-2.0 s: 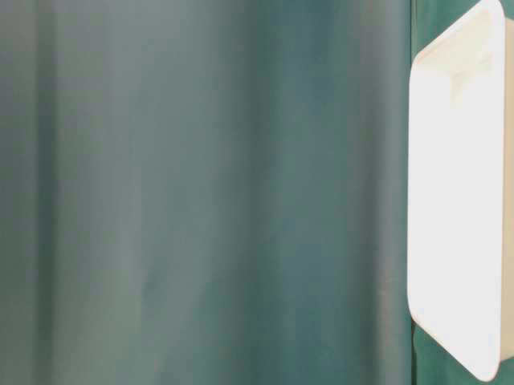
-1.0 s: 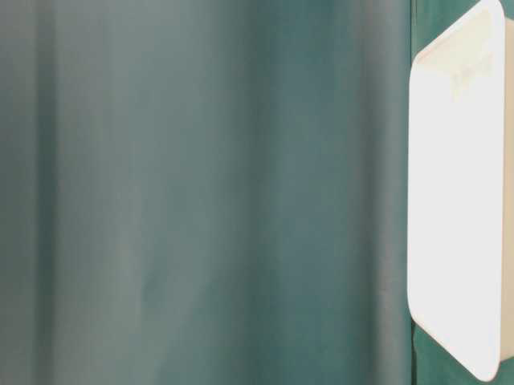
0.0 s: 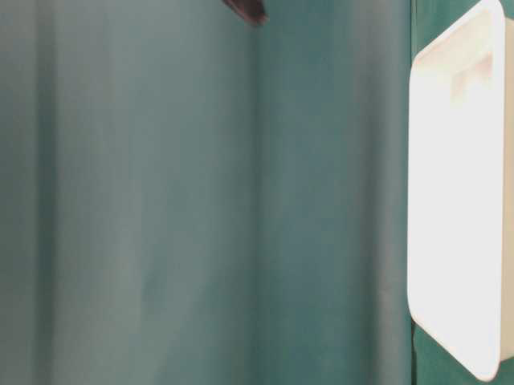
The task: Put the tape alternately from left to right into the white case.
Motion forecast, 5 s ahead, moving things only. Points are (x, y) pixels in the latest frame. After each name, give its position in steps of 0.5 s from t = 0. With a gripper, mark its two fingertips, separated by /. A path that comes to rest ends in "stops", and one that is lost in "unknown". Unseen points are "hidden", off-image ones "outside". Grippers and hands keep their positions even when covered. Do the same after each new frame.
robot's right gripper: outside/(261, 18) (320, 40)/(314, 66) (364, 66)/(349, 90) (460, 63)/(428, 93) (512, 79)/(468, 106) outside outside outside outside outside outside

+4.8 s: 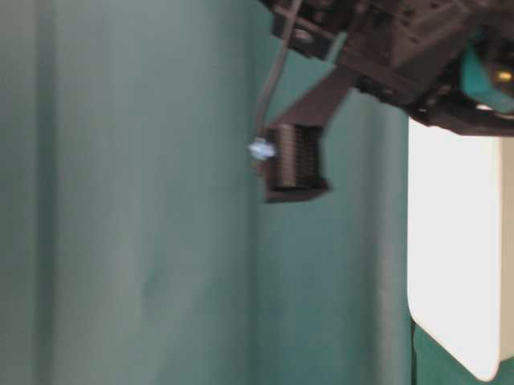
red tape roll: hidden (498, 143) (455, 157) (438, 179) (457, 187) (464, 189) (475, 191) (487, 194) stops
robot's right gripper: outside outside/(502, 142) (460, 165)/(448, 163) (442, 194)/(432, 189) (472, 201)/(460, 195) (470, 204)/(458, 198) (477, 208)/(451, 195) (444, 216)/(420, 206) (468, 200)/(434, 201) outside/(473, 169) outside/(474, 168)

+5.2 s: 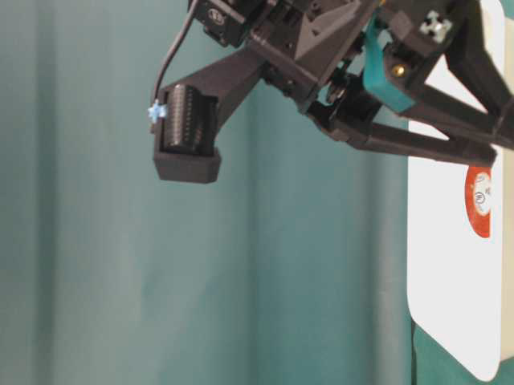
black tape roll: hidden hidden hidden hidden hidden hidden hidden hidden (511, 379) (475, 347) (424, 295)
robot's left gripper: outside outside outside outside outside outside outside outside outside (456, 330)/(459, 332) (403, 287)/(405, 287)
robot's right gripper: outside/(479, 163) outside/(498, 150) outside/(509, 139) outside/(509, 143) outside/(512, 139) stops

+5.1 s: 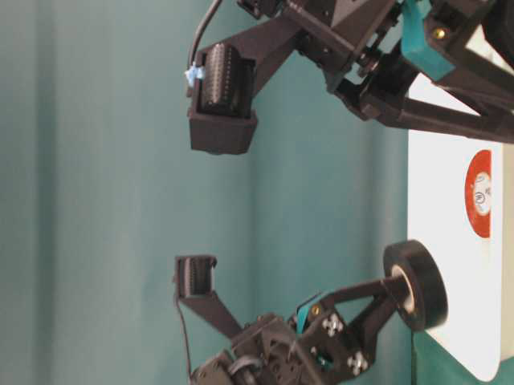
black tape roll: (415, 286) (423, 275) (431, 264) (439, 259) (448, 258) (457, 256) stops
robot's left gripper: (400, 280)/(402, 280) (405, 255)/(407, 254) (416, 260)/(418, 259) (408, 258)/(424, 252) (394, 275)/(420, 266) (404, 281)/(436, 288) (439, 319)/(484, 353) (458, 339)/(506, 379) (460, 341)/(508, 381) (460, 338)/(509, 378) (468, 344)/outside

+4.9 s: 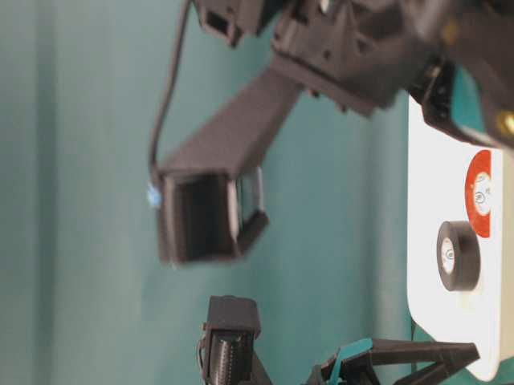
white tape roll: hidden hidden hidden hidden hidden hidden hidden hidden (485, 89) (453, 89) (450, 94)
robot's left gripper: (467, 343)/outside (468, 340)/outside (463, 333)/(512, 372) (463, 333)/(512, 372) (465, 335)/outside (465, 336)/outside (470, 342)/outside (475, 347)/outside (478, 352)/outside stops
robot's right gripper: outside outside outside outside outside outside outside outside (469, 92)/(455, 76) (430, 104)/(421, 89) (437, 99)/(429, 84)

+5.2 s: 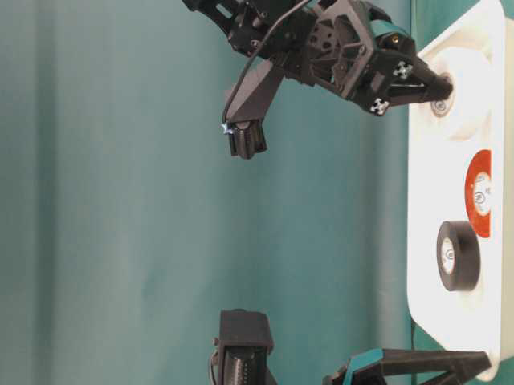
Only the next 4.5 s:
white tape roll: (455, 94) (469, 96) (483, 98) (488, 99) stops
robot's left gripper: (480, 354)/outside (480, 354)/outside (480, 354)/outside (480, 354)/outside (484, 356)/outside (499, 372)/outside (509, 382)/outside outside outside outside
robot's right gripper: (439, 100)/(431, 85) (443, 105)/(431, 82) (447, 113)/(426, 77) (439, 136)/(421, 101) (457, 137)/(432, 110) (486, 141)/(455, 124) outside/(475, 119) outside/(483, 111) stops

